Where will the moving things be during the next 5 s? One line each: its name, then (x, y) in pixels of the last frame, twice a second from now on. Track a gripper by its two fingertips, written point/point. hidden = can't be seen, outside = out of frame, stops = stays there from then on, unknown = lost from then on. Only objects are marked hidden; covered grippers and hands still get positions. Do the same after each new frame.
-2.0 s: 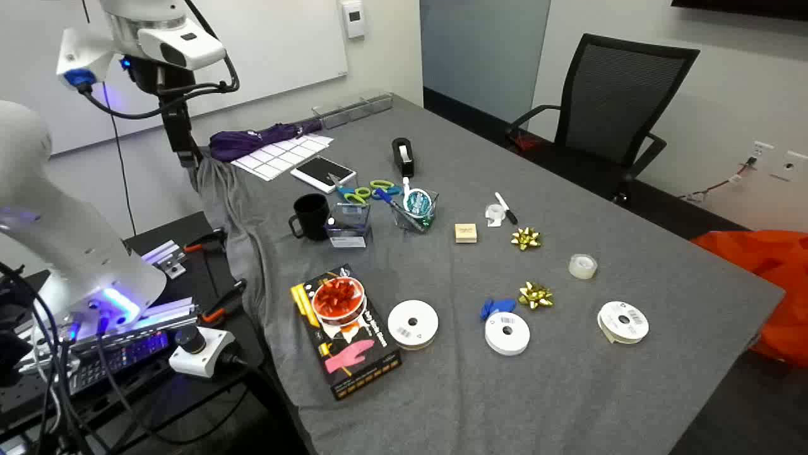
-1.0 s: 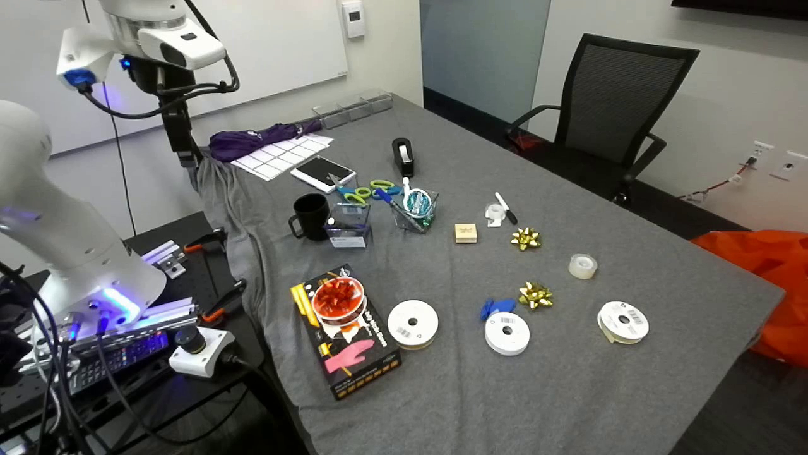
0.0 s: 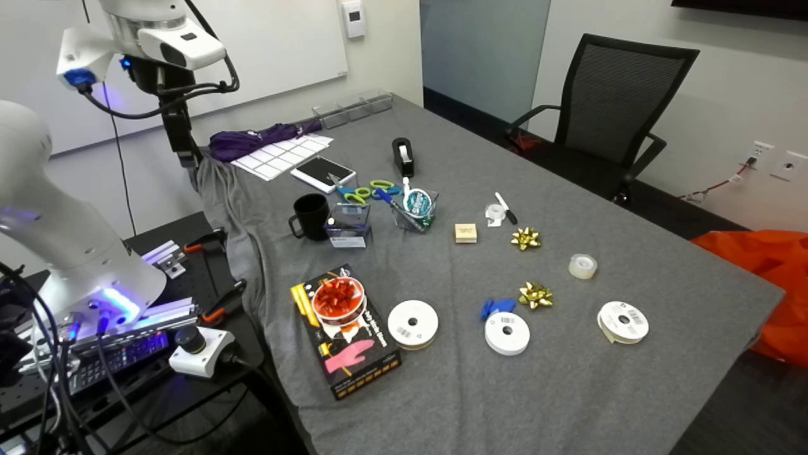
gripper: (191, 164)/(185, 136) (191, 164)/(185, 136) (191, 164)/(185, 136) (191, 164)/(185, 136) (191, 164)/(185, 136) (191, 164)/(185, 136) (195, 144)/(188, 116) (240, 111)/(229, 92) (327, 102)/(305, 90) (368, 109)/(344, 100) (374, 113)/(353, 102)

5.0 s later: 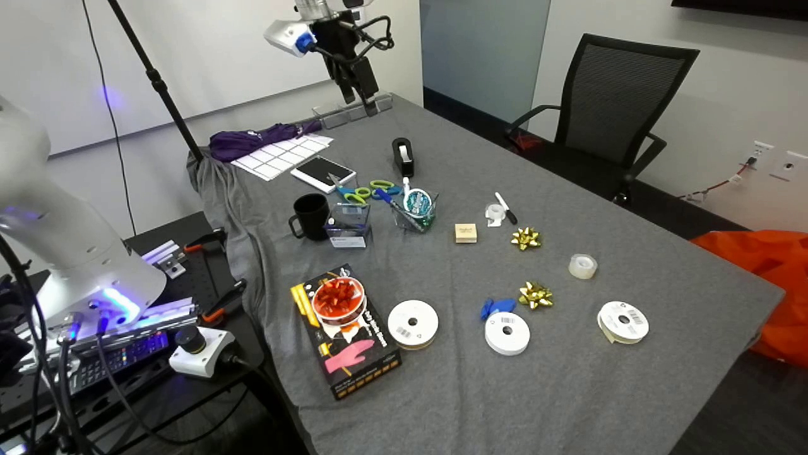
gripper: (374, 113)/(353, 102) (404, 141)/(386, 129) (420, 177)/(403, 166) (421, 190)/(403, 179) (421, 191)/(403, 180) (417, 202)/(399, 192) (418, 204)/(400, 194) (422, 202)/(403, 192) (424, 202)/(405, 192) (425, 205)/(407, 195) (427, 208)/(409, 198)

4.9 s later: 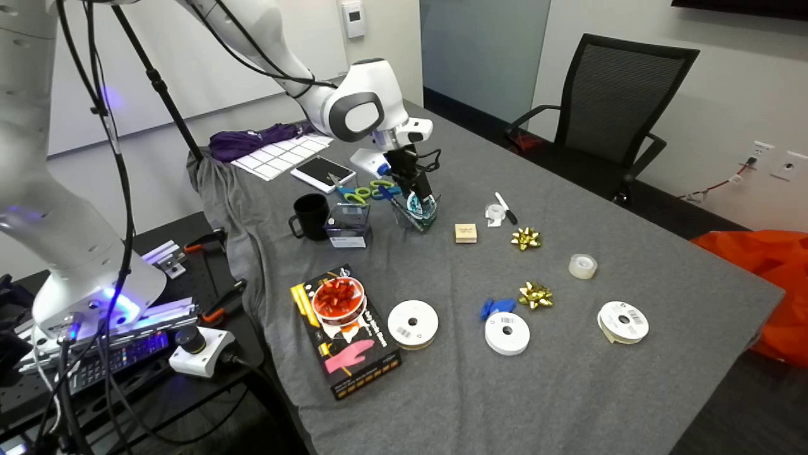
teal and white tape roll: (422, 205) (422, 206) (422, 207) (422, 207) (422, 208) (423, 209) (424, 209) (424, 209) (425, 210) (426, 210) (429, 186)
gripper: (427, 207)/(409, 197) (428, 211)/(415, 204) (426, 210)/(421, 206) (431, 209)/(421, 204) (430, 211)/(423, 207) (433, 209)/(421, 203) (432, 209)/(423, 204) (434, 202)/(424, 197) (434, 200)/(424, 195) (429, 202)/(424, 199) (428, 195)/(424, 193)

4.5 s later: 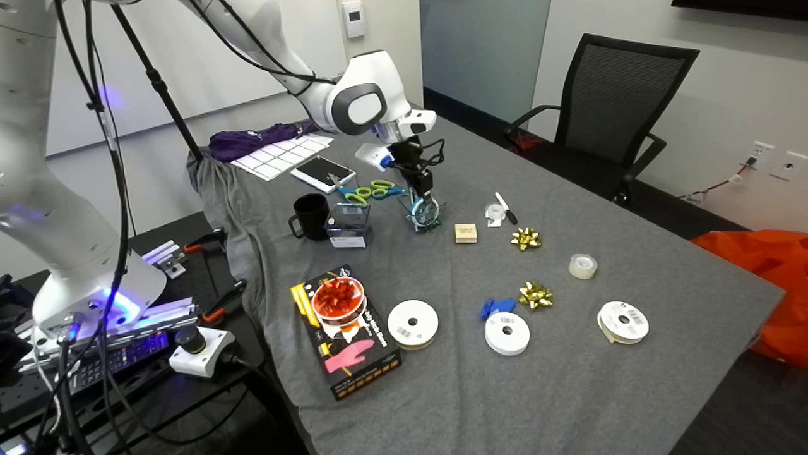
teal and white tape roll: (425, 211) (429, 187) (432, 164) (437, 143) (455, 173) (466, 191) (470, 197) stops
gripper: (429, 202)/(424, 199) (428, 197)/(424, 194) (422, 158)/(418, 155) (439, 133)/(438, 129) (465, 167)/(466, 162) (466, 186)/(468, 183) (473, 188)/(474, 184) (477, 194)/(478, 189) (475, 195)/(478, 183) (477, 170)/(474, 156) (459, 162)/(447, 146)

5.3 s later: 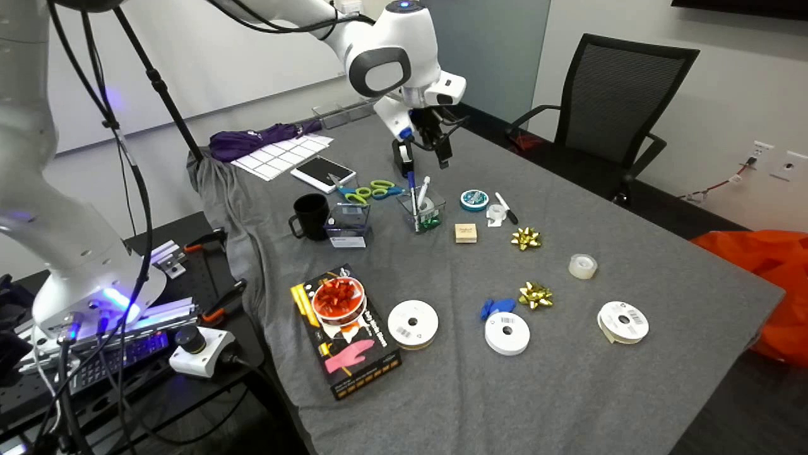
grey marker with blue cap: (414, 202) (414, 202) (414, 202) (414, 202) (414, 202) (414, 201) (414, 200) (413, 201) (413, 202) (414, 196) (413, 179)
gripper: (445, 166)/(430, 148) (429, 182)/(404, 167) (431, 184)/(399, 177) (428, 186)/(397, 178) (424, 190)/(395, 183) (417, 188)/(404, 185) (414, 190)/(413, 190) (422, 194)/(405, 190) (420, 195)/(407, 192) (419, 190)/(412, 189) (419, 184)/(413, 183)

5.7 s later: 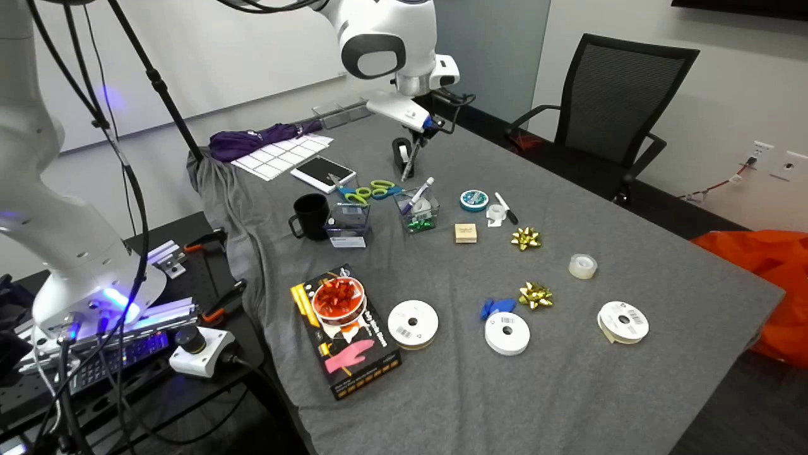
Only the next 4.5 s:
grey marker with blue cap: (413, 154) (434, 167) (455, 180) (452, 192) (446, 200) (443, 204) (443, 207) stops
gripper: (424, 146)/(418, 144) (451, 127)/(446, 123) (469, 170)/(465, 166) (467, 190)/(463, 187) (460, 197)/(455, 195) (455, 201)/(450, 199) (458, 200)/(443, 196) (462, 186)/(436, 178) (457, 184)/(429, 175) (444, 205)/(413, 192)

